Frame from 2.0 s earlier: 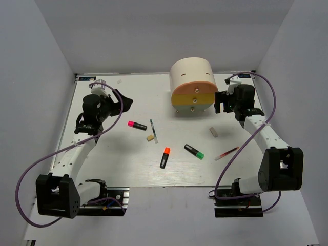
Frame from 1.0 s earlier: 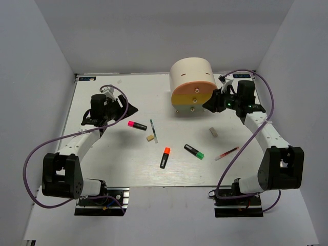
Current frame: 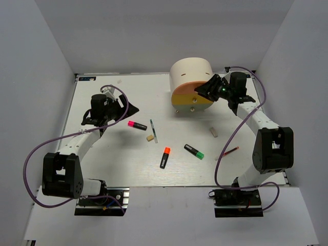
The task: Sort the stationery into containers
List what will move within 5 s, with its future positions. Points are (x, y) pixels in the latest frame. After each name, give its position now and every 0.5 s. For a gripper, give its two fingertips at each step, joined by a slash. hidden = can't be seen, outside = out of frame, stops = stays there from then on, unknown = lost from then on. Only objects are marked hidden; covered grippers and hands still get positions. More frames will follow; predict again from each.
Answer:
pink highlighter: (137, 126) (137, 126) (137, 126) (137, 126) (138, 125) (139, 124) (141, 120) (156, 83) (180, 74) (194, 79) (194, 87)
orange drawer: (194, 88) (194, 88) (195, 92) stops
robot's left gripper: (129, 113)/(138, 109) (130, 114)/(139, 110) (132, 122)/(141, 115) (135, 125)/(144, 116) (134, 129)/(143, 121) (135, 127)/(141, 122) (139, 124)/(143, 122) (154, 82)/(157, 81) (180, 72)/(183, 74) (193, 79)/(196, 82) (193, 79)/(200, 87)
robot's right gripper: (195, 89)/(198, 93) (193, 89)/(195, 92) (194, 96)/(196, 98) (195, 100)/(196, 102) (191, 105)/(198, 113) (193, 109)/(199, 114) (191, 113)/(199, 114) (200, 122)/(201, 121) (201, 127)/(204, 124) (201, 130)/(206, 125) (200, 131)/(207, 125)

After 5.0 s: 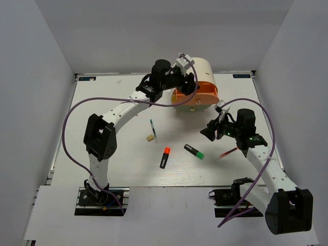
green highlighter: (194, 152) (194, 152) (194, 152) (193, 143) (191, 116) (192, 94) (193, 84) (192, 90) stops
robot's left gripper: (193, 79)/(200, 86) (171, 77)/(185, 84) (151, 121)/(165, 122) (151, 133)/(166, 136) (155, 140)/(169, 144) (159, 143)/(172, 149) (160, 146)/(173, 152) (160, 149)/(173, 155) (160, 149)/(173, 156) (161, 151)/(171, 157) (165, 153)/(169, 156)
robot's right gripper: (200, 131)/(207, 125) (198, 149)/(201, 140) (193, 155)/(197, 145) (193, 150)/(195, 146) (189, 115)/(191, 110) (189, 89)/(192, 83) (193, 86)/(196, 81) (193, 88)/(199, 79) (196, 84)/(200, 80) (196, 94)/(201, 89) (198, 97)/(206, 90)

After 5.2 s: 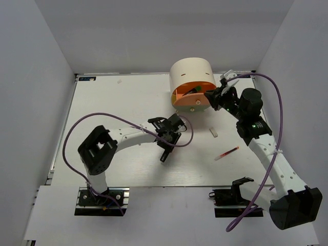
orange highlighter: (167, 152) (185, 111) (197, 84) (197, 86) (195, 93) (195, 94) hidden hidden hidden hidden hidden
orange drawer: (195, 95) (195, 95) (195, 95) (195, 95) (195, 95) (195, 93) (194, 89) stops
robot's left gripper: (167, 148)/(171, 151) (182, 100)/(187, 103) (198, 73)/(203, 77) (192, 73)/(201, 81) (188, 66)/(201, 77) (148, 91)/(167, 94) (145, 116)/(161, 113) (147, 126)/(163, 122) (147, 136)/(162, 133) stops
robot's right gripper: (204, 92)/(206, 91) (211, 99)/(211, 99) (206, 114)/(208, 114) (204, 119)/(208, 117) (202, 117)/(202, 117) (201, 100)/(201, 100) (200, 93)/(201, 92) (200, 91)/(201, 90) (200, 91)/(202, 90) (197, 101)/(200, 99) (195, 104)/(200, 104)

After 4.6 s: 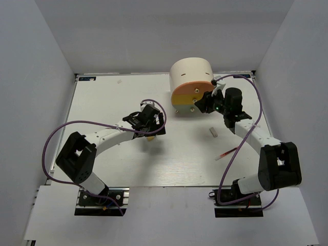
green pen: (154, 131) (154, 131) (154, 131) (154, 131) (154, 131) (154, 131) (154, 131) (154, 131) (153, 130) (160, 111) (175, 94)
yellow drawer: (193, 99) (193, 99) (193, 99) (193, 99) (193, 99) (195, 102) (197, 104) stops
robot's left gripper: (148, 133)/(163, 131) (147, 134)/(163, 132) (147, 134)/(163, 132) (146, 134)/(162, 132) (146, 134)/(162, 132) (149, 132)/(163, 131) (146, 130)/(157, 129) (147, 127)/(156, 126) (152, 126)/(153, 126) (159, 109)/(159, 109) (182, 83)/(182, 83)
robot's right gripper: (195, 103)/(200, 101) (195, 104)/(200, 105) (193, 102)/(198, 105) (192, 100)/(196, 104) (193, 99)/(195, 101) (195, 106)/(197, 108) (196, 110)/(198, 112) (194, 111)/(200, 116) (201, 116)/(204, 119) (206, 124)/(206, 124) (207, 128)/(207, 128)

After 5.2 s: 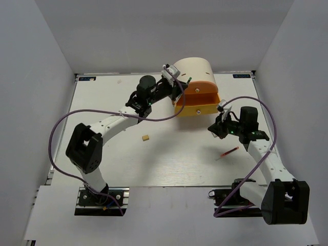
green pen: (182, 91) (189, 91) (193, 95) (193, 97) stops
red pen: (227, 153) (227, 153) (227, 153) (227, 153) (227, 153) (226, 151) (221, 133) (209, 106) (200, 93) (202, 99) (203, 102)
robot's left gripper: (187, 85)/(187, 85) (192, 84)/(194, 86) (191, 72)/(200, 81) (153, 99)/(166, 106) (140, 123)/(155, 124) (141, 129)/(155, 127) (142, 137)/(156, 134) stops
robot's right gripper: (208, 128)/(208, 128) (209, 131)/(211, 129) (212, 134)/(215, 126) (222, 151)/(220, 141) (226, 160)/(222, 150) (224, 156)/(223, 153) (216, 133)/(216, 133) (202, 94)/(202, 94) (193, 95)/(194, 88) (194, 93)/(194, 92) (196, 92)/(196, 92)

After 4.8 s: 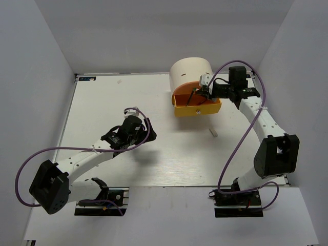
green pen: (191, 97) (191, 98) (190, 98) (190, 102) (191, 104) (191, 104) hidden hidden hidden hidden hidden
yellow drawer: (197, 105) (197, 105) (197, 105) (197, 105) (197, 105) (197, 105) (196, 102) (196, 100) (196, 98) stops
robot's right gripper: (195, 93)/(195, 93) (194, 95)/(194, 95) (191, 99)/(191, 99) (190, 100)/(190, 100) (193, 103)/(193, 103) (194, 114)/(194, 114) (193, 106)/(193, 106) (192, 102)/(192, 102) (193, 98)/(193, 97) (189, 115)/(196, 102) (190, 121)/(199, 114)

